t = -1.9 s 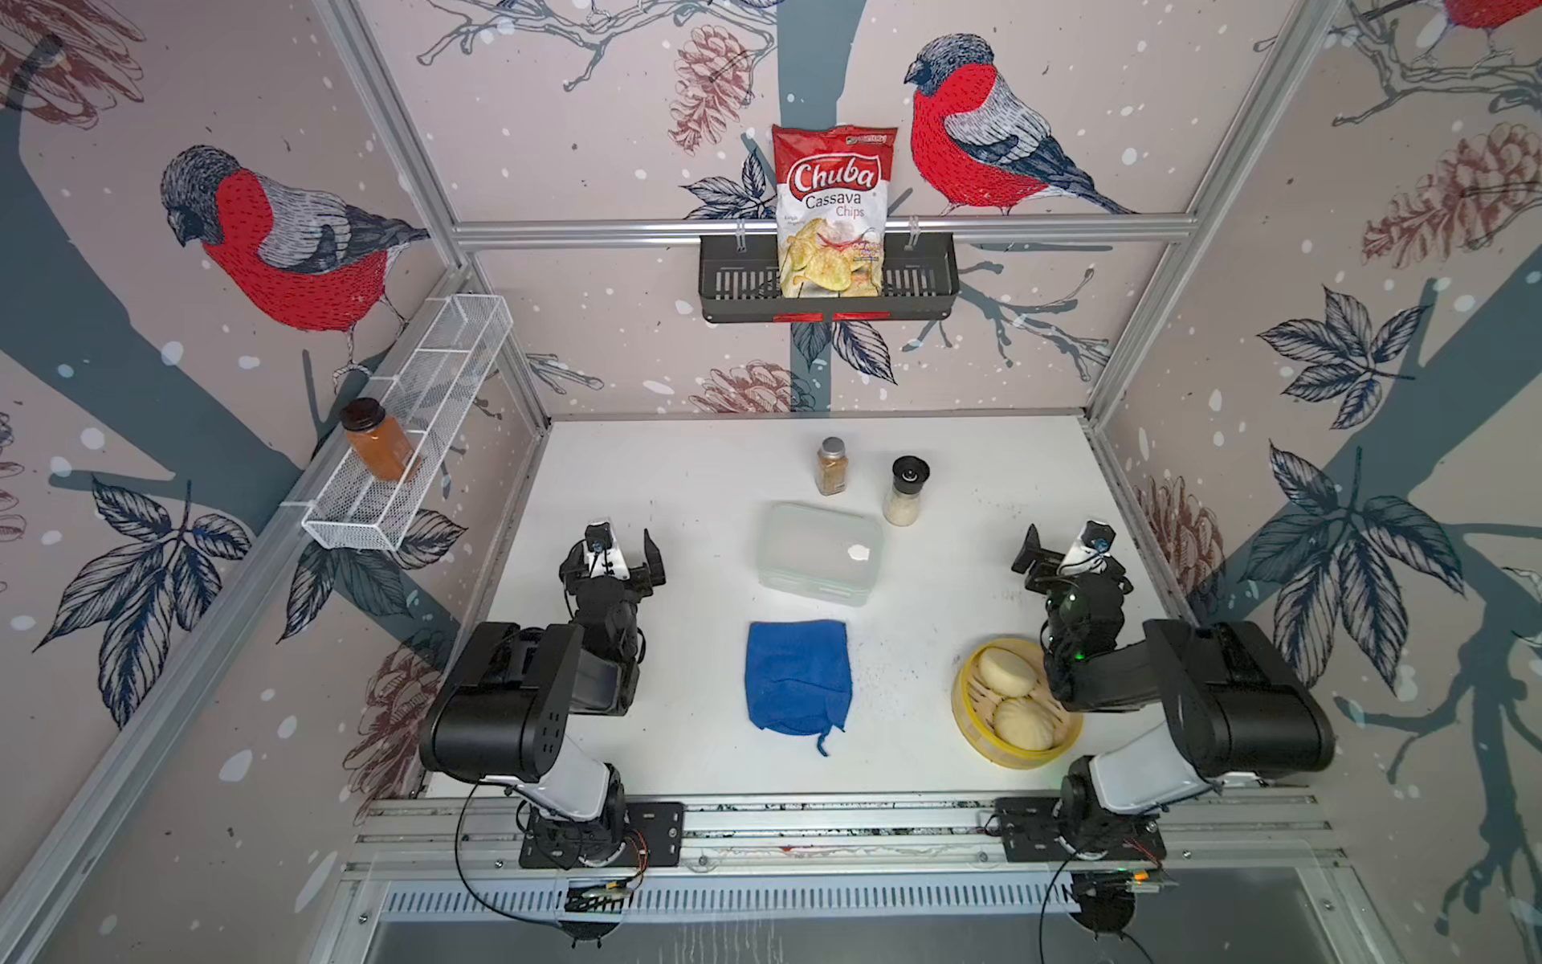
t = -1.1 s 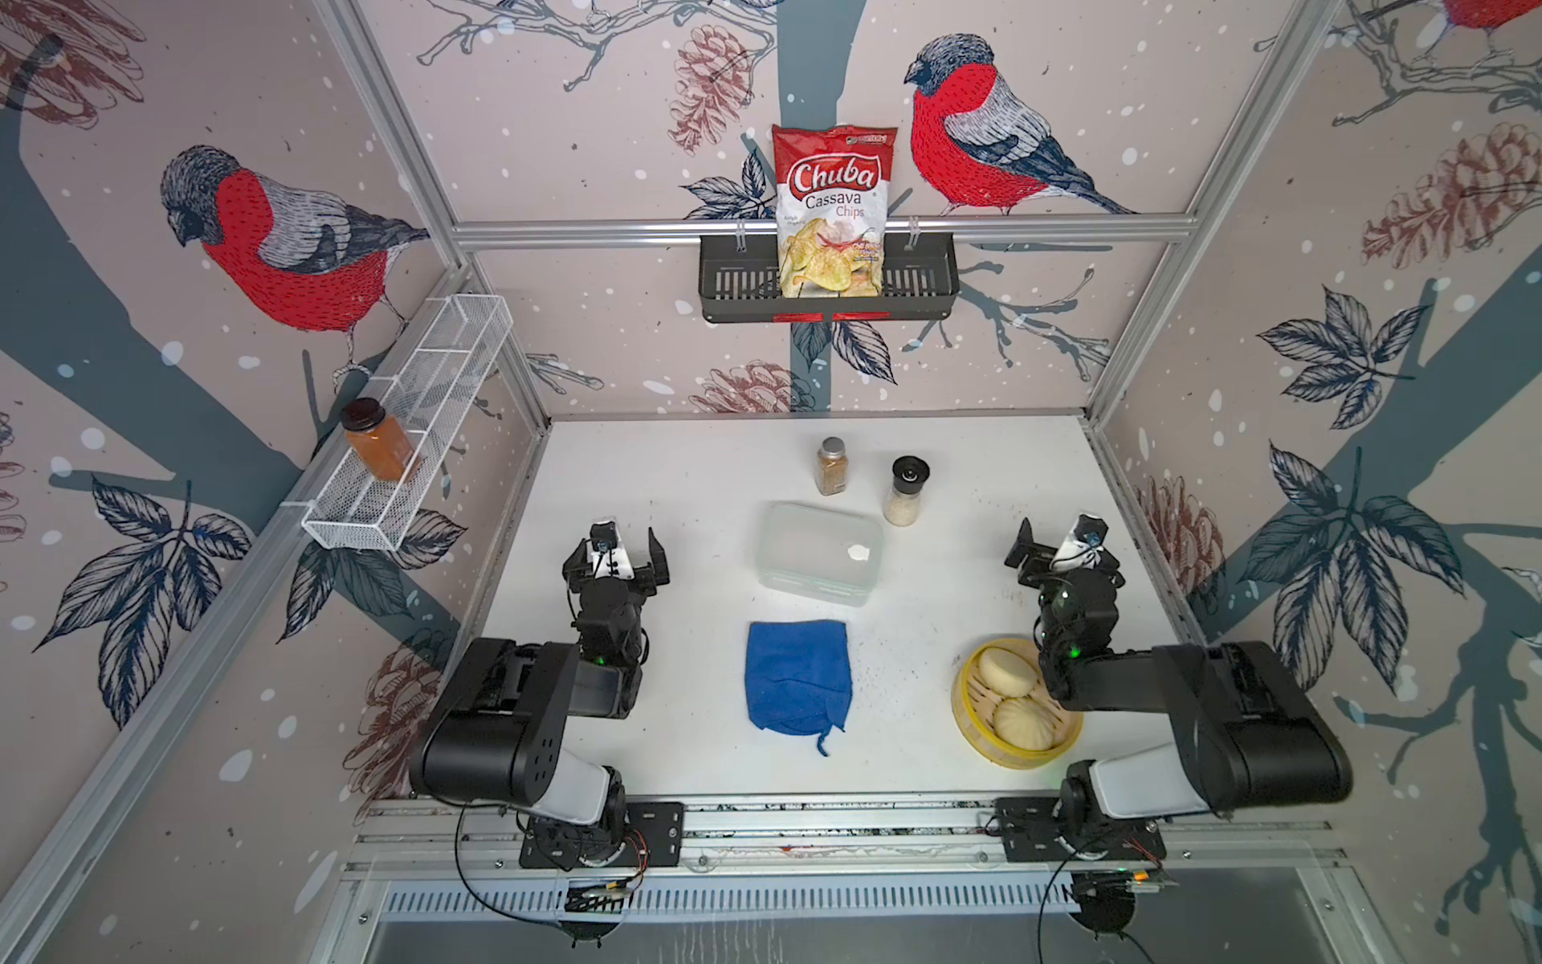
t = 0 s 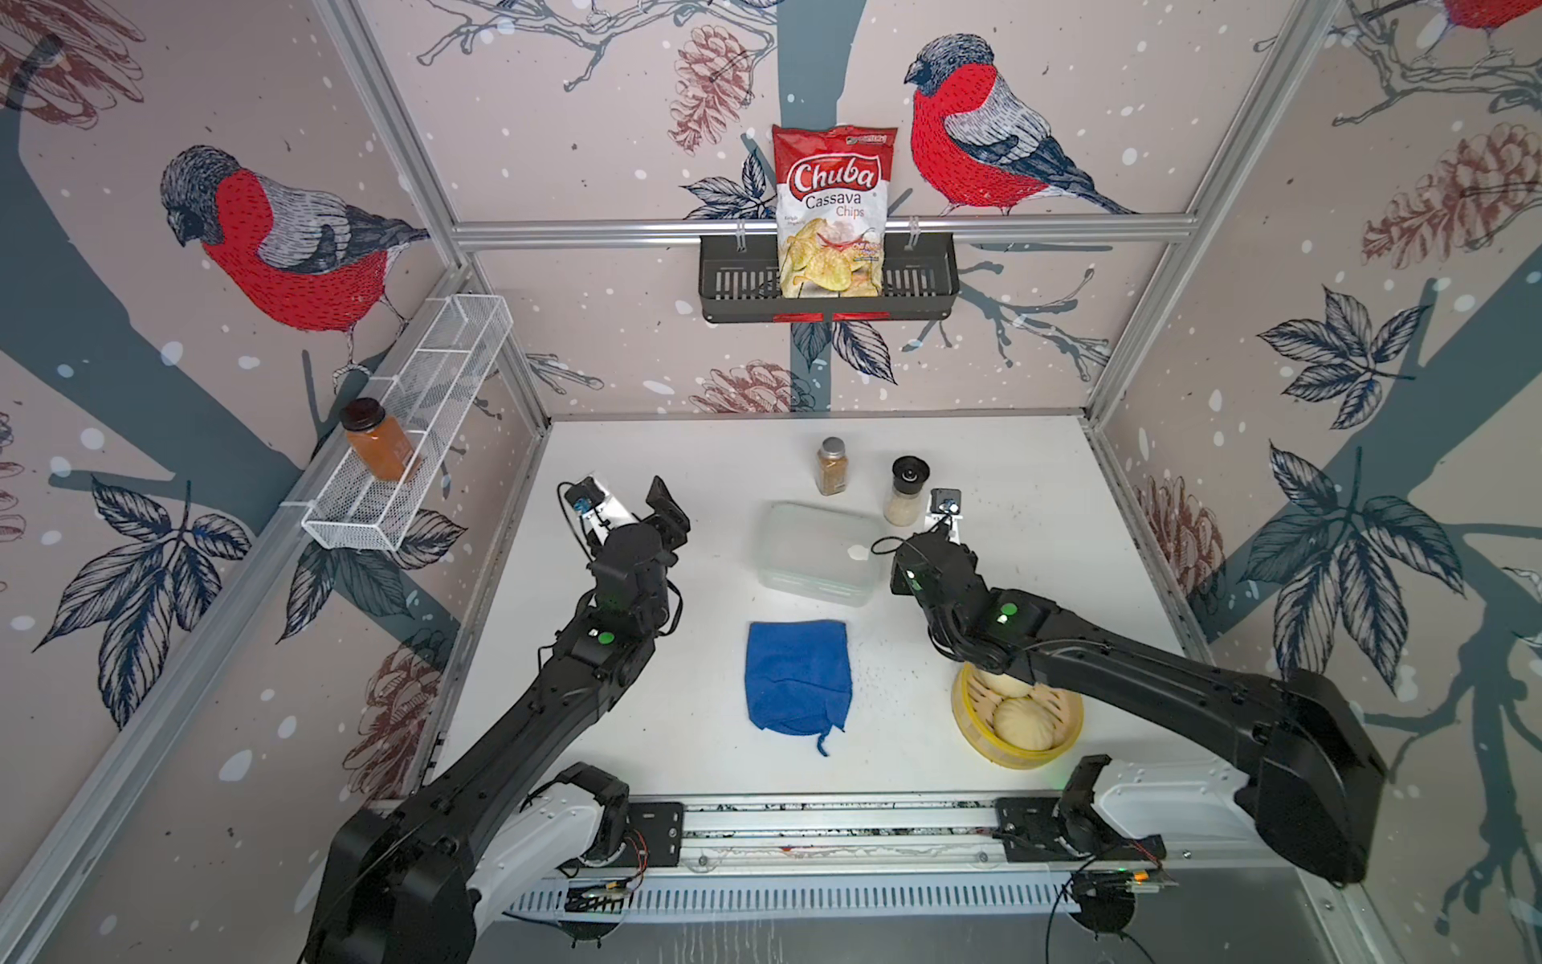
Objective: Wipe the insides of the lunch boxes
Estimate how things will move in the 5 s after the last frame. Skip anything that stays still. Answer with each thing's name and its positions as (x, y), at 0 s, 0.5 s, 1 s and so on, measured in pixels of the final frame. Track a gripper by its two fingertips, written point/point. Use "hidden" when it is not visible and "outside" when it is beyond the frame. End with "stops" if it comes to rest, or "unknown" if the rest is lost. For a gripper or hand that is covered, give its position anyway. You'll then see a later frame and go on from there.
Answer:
clear plastic lunch box with lid: (819, 552) (819, 552) (773, 543) (765, 544) (770, 547) (744, 561) (726, 566) (701, 571) stops
robot's left gripper: (616, 502)/(655, 480) (695, 482)/(696, 481) (675, 485)/(687, 479) (665, 505)/(666, 504) (719, 496)/(720, 496) (710, 502)/(711, 501) (691, 504)/(692, 504) (691, 513)/(692, 512) (693, 534)/(696, 532) stops
robot's right gripper: (915, 536)/(922, 536) (904, 556)/(905, 556) (831, 587)/(832, 587) (809, 534)/(810, 533) (824, 506)/(825, 506) (789, 599)/(791, 599) (794, 566)/(795, 566) (760, 602)/(761, 602) (768, 575)/(787, 579) (745, 564)/(758, 571) (737, 560)/(743, 567)

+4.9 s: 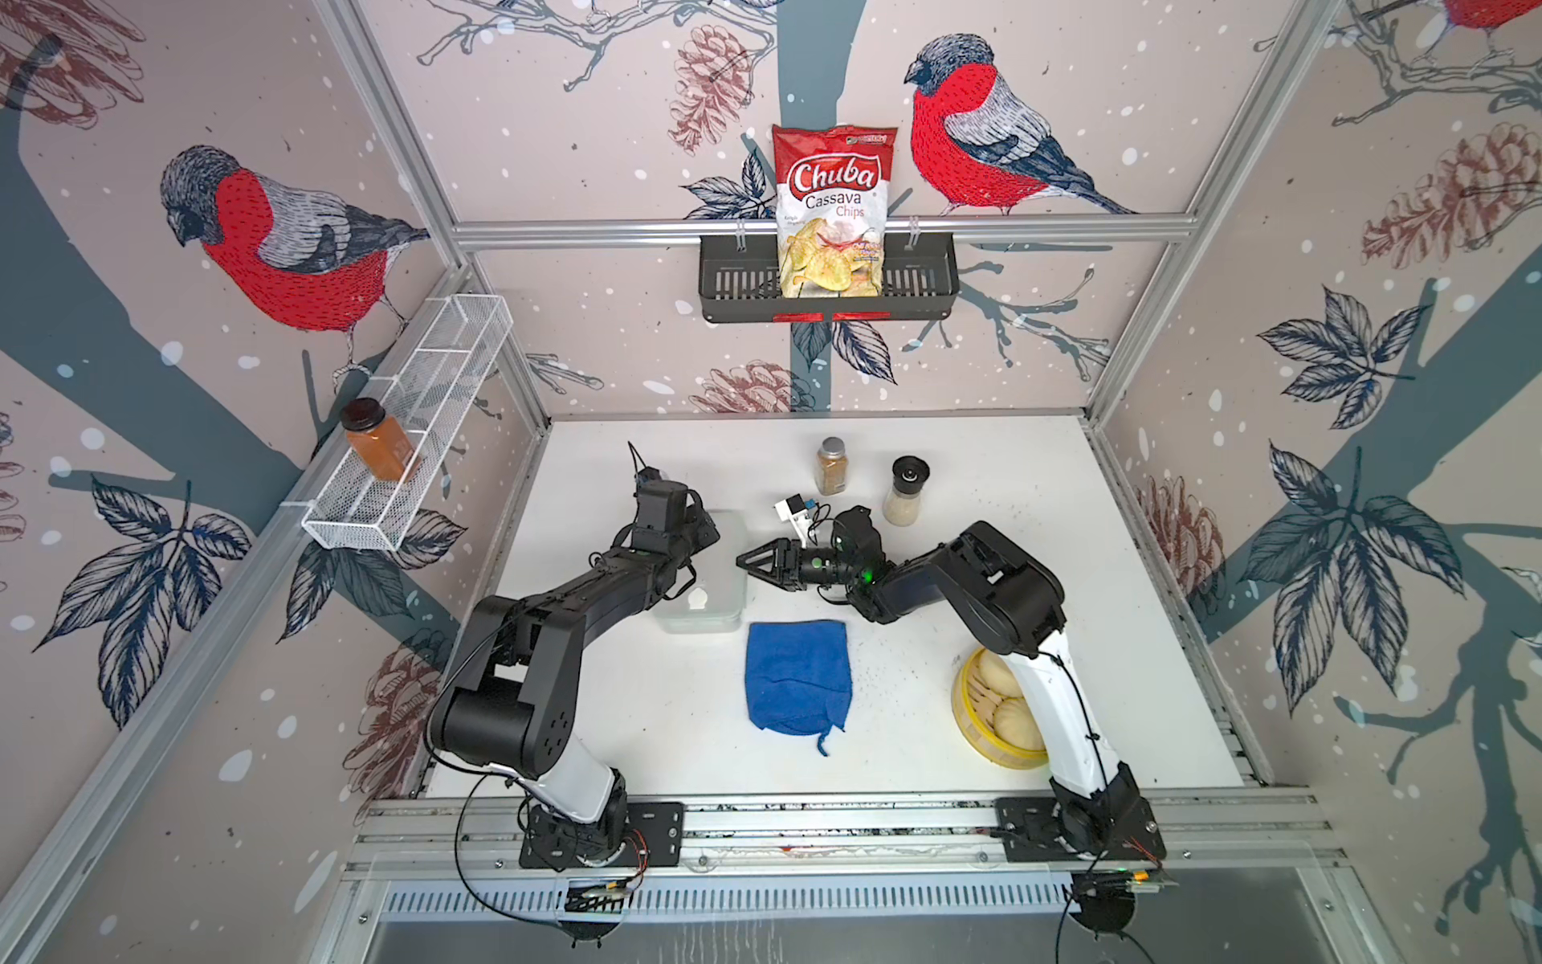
clear plastic lunch box with lid: (701, 571) (699, 571) (697, 571) (692, 572) (682, 574) (682, 573) (682, 569) (682, 566) (690, 566) (719, 565) (735, 568)
robot's left gripper: (698, 530)/(708, 525) (706, 530)/(707, 530) (708, 529)/(709, 529) (712, 510)/(713, 510) (672, 462)/(680, 456) (687, 439)/(690, 437) (667, 473)/(667, 473) (621, 511)/(621, 511) (610, 583)/(611, 583) (670, 591)/(671, 591) (718, 605)/(719, 605)
robot's right gripper: (738, 562)/(746, 568) (738, 561)/(742, 567) (746, 567)/(748, 572) (745, 577)/(751, 578) (713, 653)/(714, 652) (684, 655)/(686, 654) (736, 605)/(737, 604) (694, 655)/(695, 654) (748, 551)/(750, 550) (745, 515)/(746, 515) (714, 514)/(716, 513)

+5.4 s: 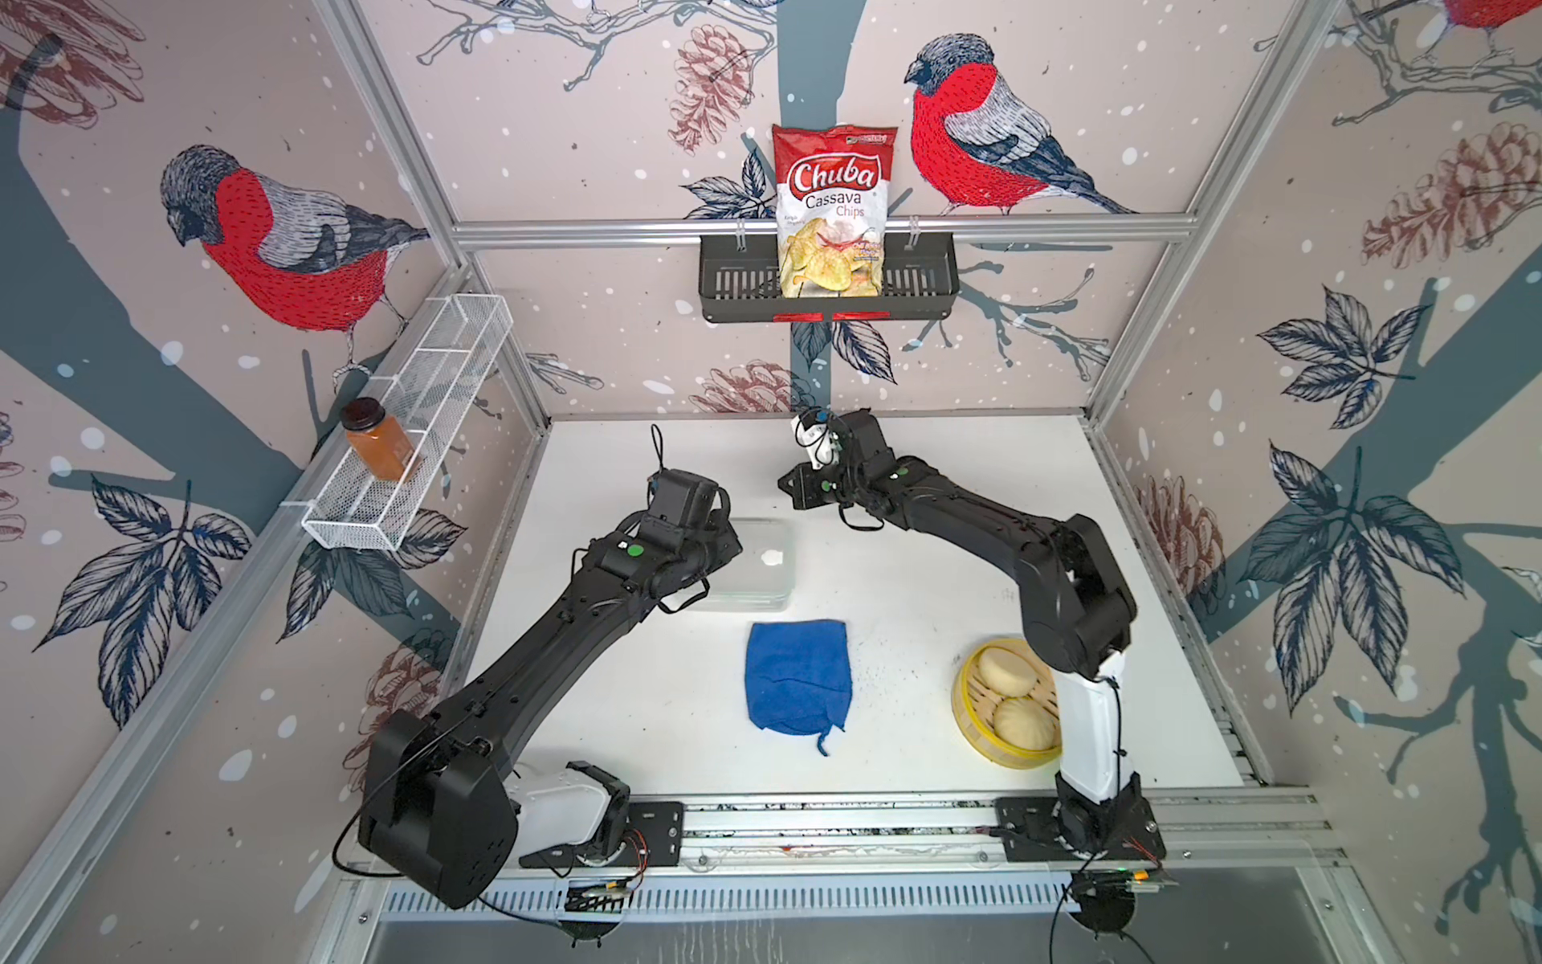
clear plastic lunch box with lid: (735, 564) (735, 564) (735, 564) (728, 577) (715, 596) (703, 604) (698, 598) (695, 588) stops
robot's left gripper: (724, 541)/(724, 540) (740, 523)/(749, 518) (744, 525)/(760, 517) (749, 533)/(755, 529) (734, 554)/(743, 549) (710, 559)/(718, 554) (715, 586)/(721, 583) stops
robot's right gripper: (779, 485)/(780, 485) (798, 554)/(817, 556) (786, 557)/(796, 565) (780, 558)/(785, 565) (781, 562)/(787, 569) (747, 611)/(758, 615) (736, 608)/(749, 613) (738, 603)/(745, 607) (741, 602)/(750, 607) (746, 580)/(752, 587) (747, 582)/(749, 587)

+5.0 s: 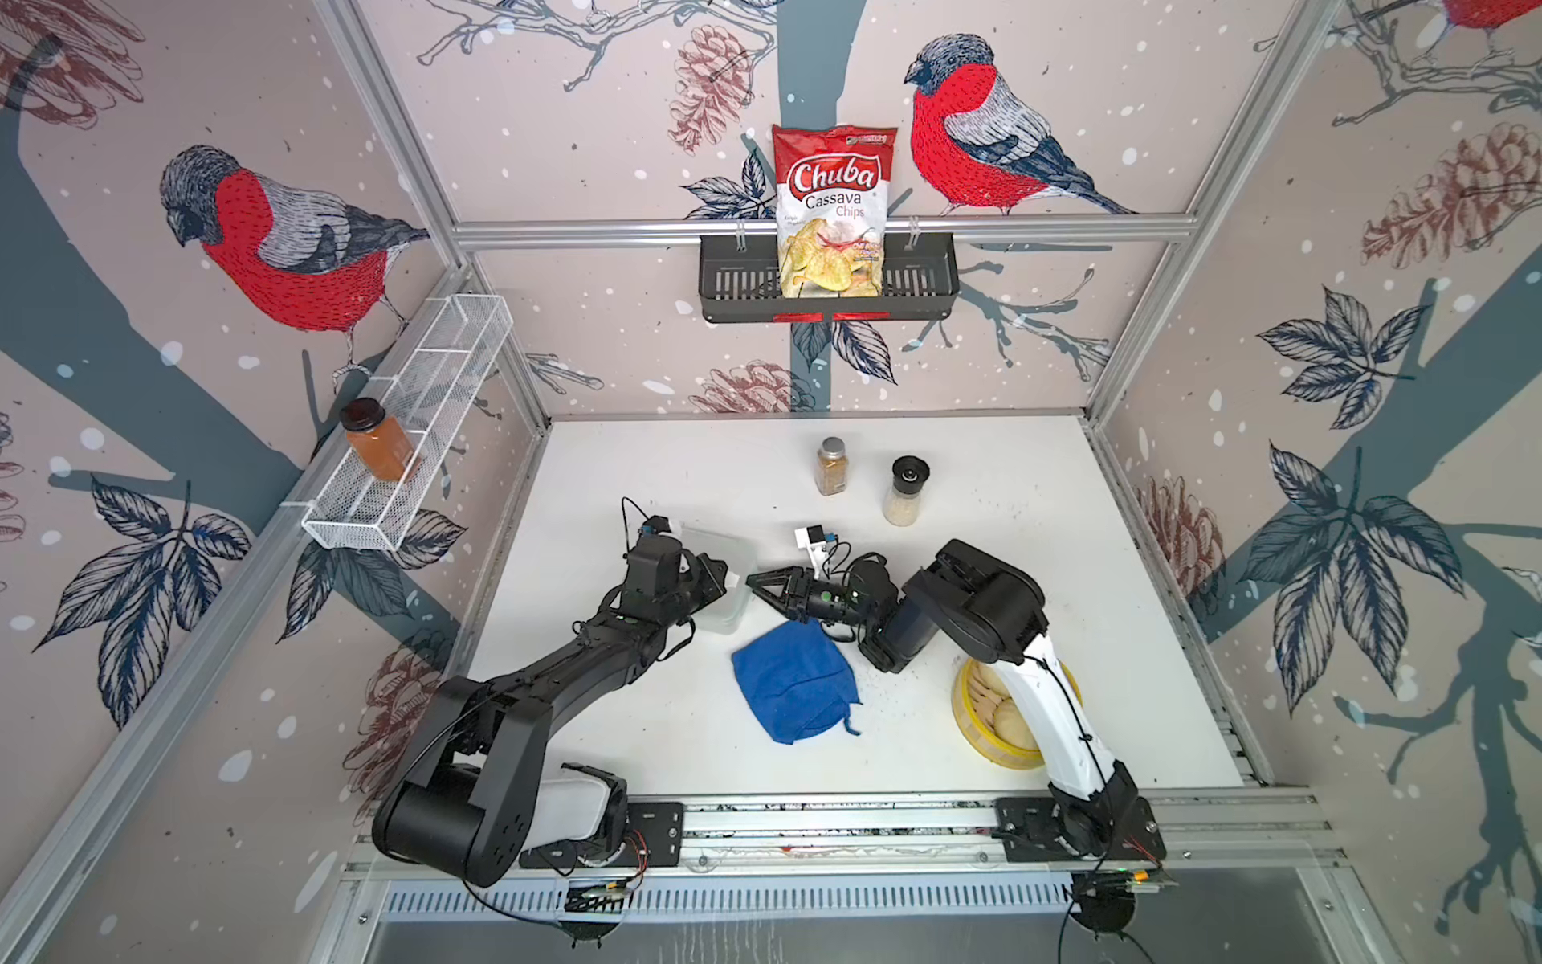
clear plastic lunch box with lid: (699, 581) (704, 574) (708, 571) (703, 566) (696, 551) (688, 537) (681, 536) (677, 534) (679, 544) (696, 552) (706, 557)
robot's left gripper: (721, 576)/(726, 572) (726, 571)/(731, 568) (728, 562)/(733, 559) (710, 446)/(720, 440) (708, 458)/(715, 454) (669, 490)/(676, 487) (668, 540)/(675, 536) (631, 463)/(643, 457) (626, 521)/(637, 515) (627, 552)/(640, 544) (690, 532)/(700, 527)
robot's right gripper: (747, 582)/(749, 587) (755, 590)/(756, 596) (760, 578)/(761, 582) (733, 594)/(735, 594) (730, 629)/(732, 628) (744, 557)/(746, 557) (740, 533)/(741, 532) (761, 551)/(762, 551) (737, 549)/(738, 549) (783, 561)/(784, 561) (773, 560)/(785, 563)

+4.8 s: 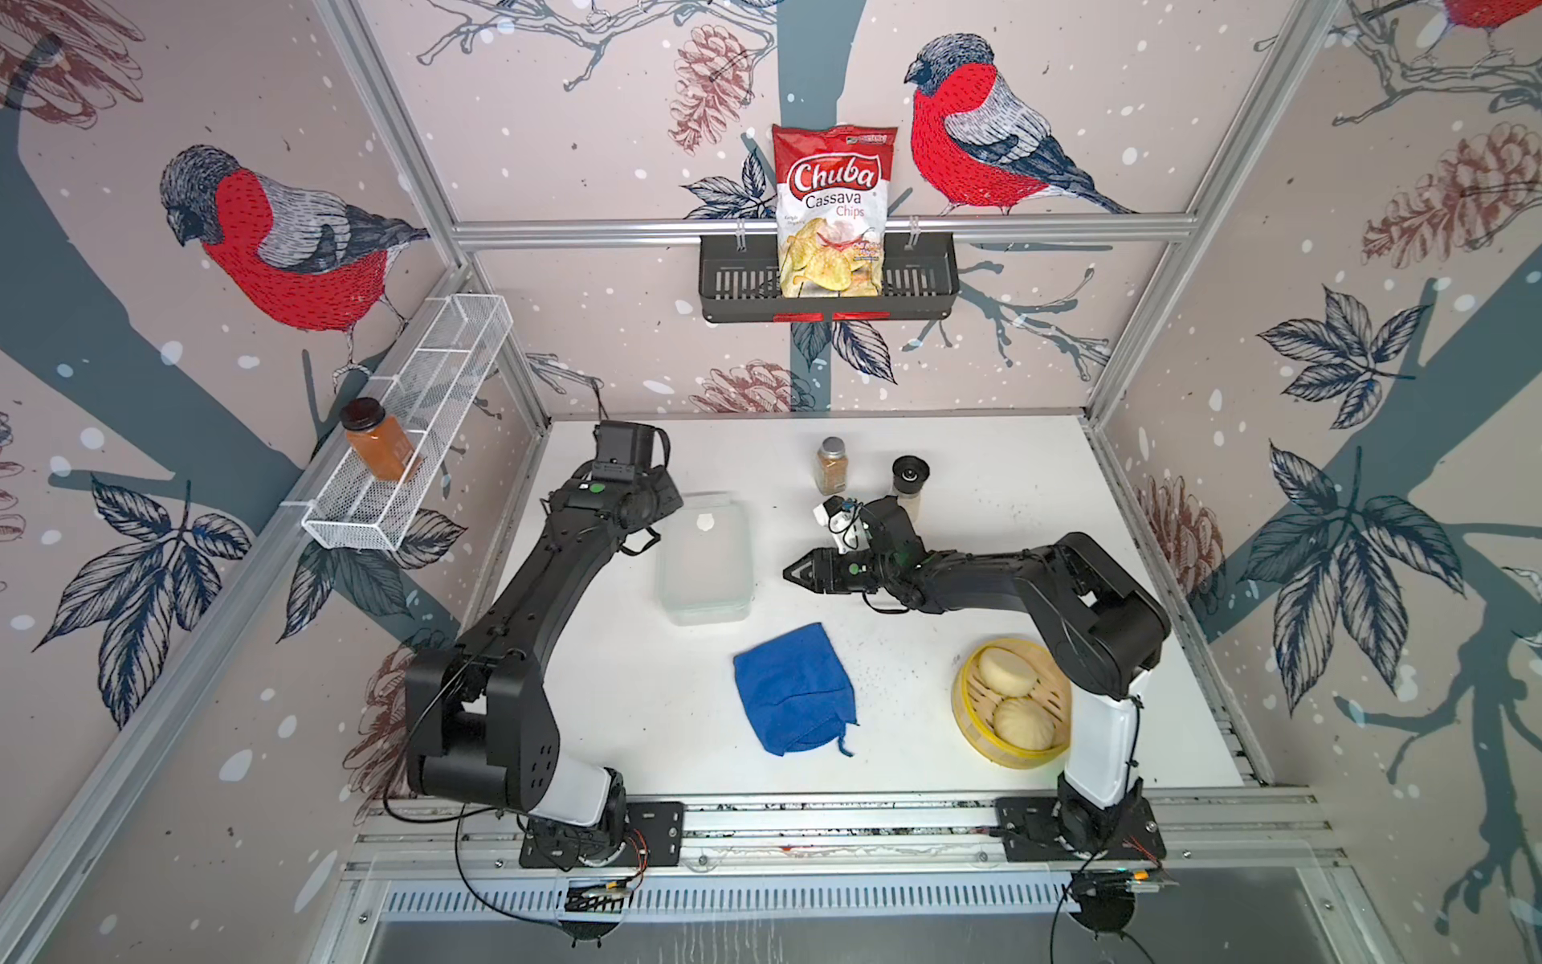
robot's left gripper: (649, 502)/(663, 495) (698, 558)/(706, 553) (706, 557)/(713, 553) (708, 548)/(714, 545) (714, 538)/(717, 536) (715, 536)/(718, 534) (717, 533)/(720, 532) (719, 530)/(722, 529) (718, 523)/(722, 521) (700, 445)/(706, 442) (703, 449)/(707, 447)
robot's right gripper: (785, 574)/(801, 575) (760, 549)/(767, 555) (745, 555)/(752, 563) (744, 557)/(746, 563) (754, 556)/(754, 560) (752, 542)/(757, 550) (751, 532)/(759, 541) (750, 539)/(752, 543) (757, 544)/(759, 546) (714, 617)/(715, 617) (718, 590)/(719, 590)

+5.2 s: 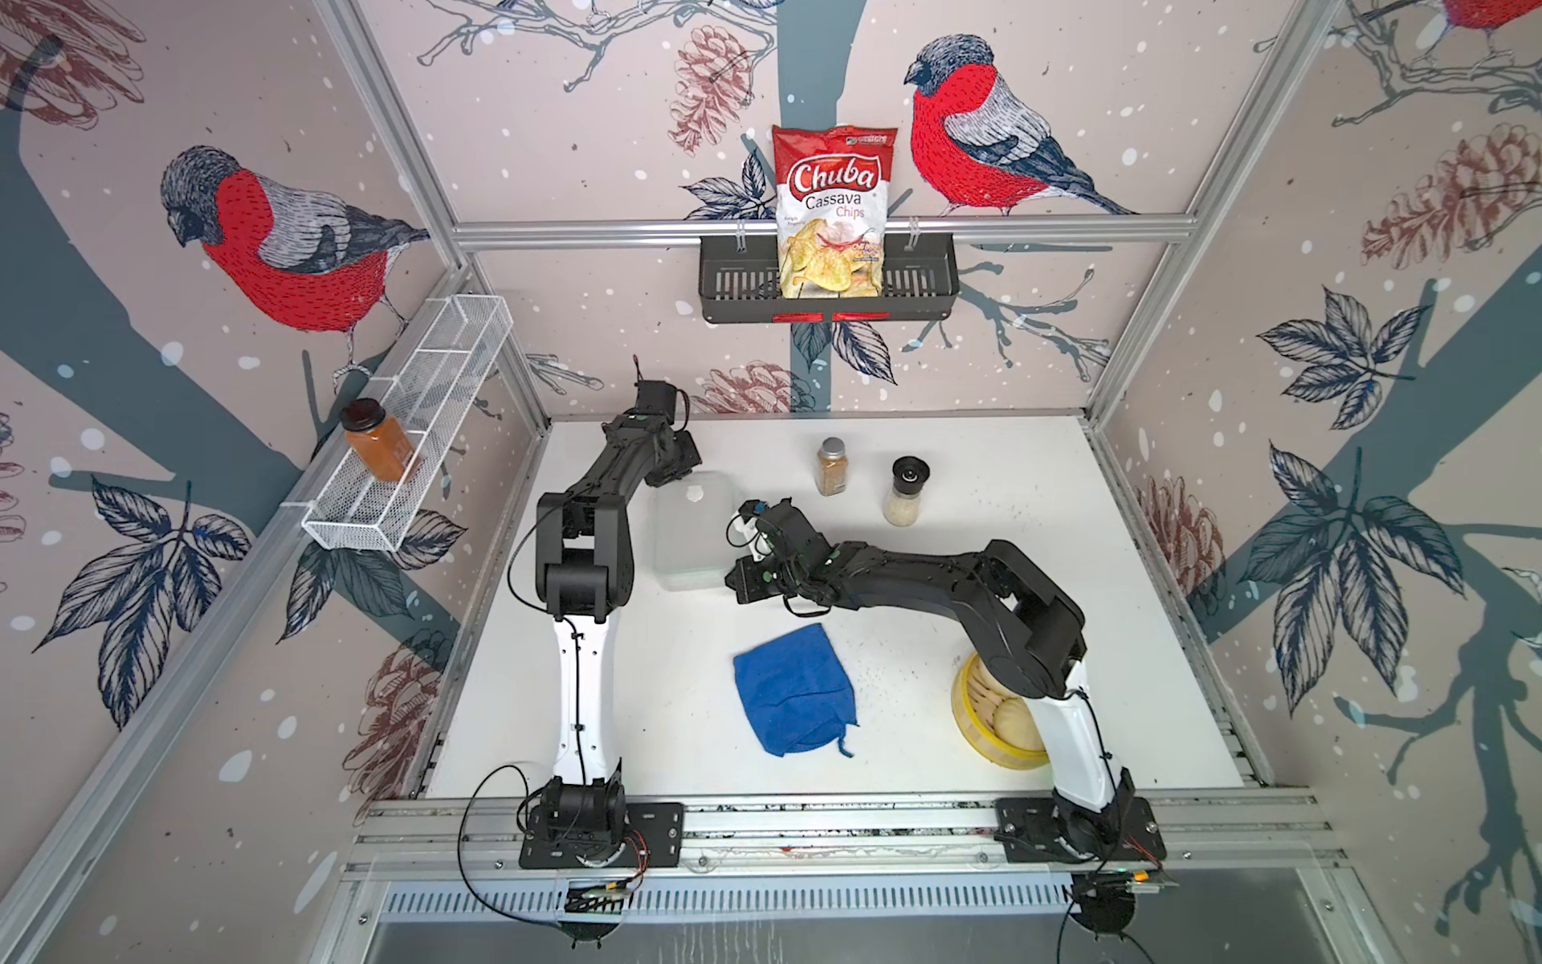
clear plastic lunch box with lid: (699, 530) (708, 554) (715, 570) (717, 571) (713, 571) (711, 571) (688, 582) (652, 600) stops
robot's left gripper: (683, 469)/(686, 467) (655, 505)/(659, 504) (636, 533)/(644, 529) (695, 570)/(701, 568) (708, 552)/(713, 550) (716, 545)/(721, 544) (722, 540)/(726, 539) (720, 560)/(724, 559) (677, 472)/(686, 469) (655, 584)/(662, 581) (655, 582)/(661, 579)
robot's right gripper: (727, 578)/(729, 578) (757, 569)/(759, 569) (801, 562)/(802, 562) (783, 569)/(794, 575) (767, 567)/(774, 575) (764, 566)/(771, 574) (765, 570)/(768, 574) (767, 570)/(769, 573) (730, 589)/(748, 589) (706, 600)/(722, 604) (692, 582)/(703, 588)

